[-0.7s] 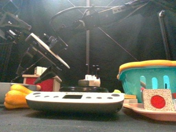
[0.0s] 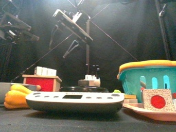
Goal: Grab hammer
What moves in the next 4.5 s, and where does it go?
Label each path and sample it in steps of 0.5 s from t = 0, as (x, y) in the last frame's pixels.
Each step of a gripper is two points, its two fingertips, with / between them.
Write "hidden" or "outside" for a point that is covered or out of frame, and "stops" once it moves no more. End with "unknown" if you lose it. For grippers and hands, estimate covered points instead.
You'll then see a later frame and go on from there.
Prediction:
robot's left gripper: (35, 35)/(24, 24) (35, 36)/(24, 25) (35, 37)/(23, 27) (35, 38)/(24, 27) (36, 40)/(27, 32) (37, 41)/(29, 34) stops
robot's right gripper: (50, 44)/(65, 54) (75, 35)/(87, 45) (112, 37)/(121, 46) (139, 48)/(146, 56) (139, 64)/(145, 69) (140, 67)/(145, 72) (145, 68)/(144, 71) (144, 71)/(143, 74) (143, 77)/(142, 79) (141, 79)/(140, 81)

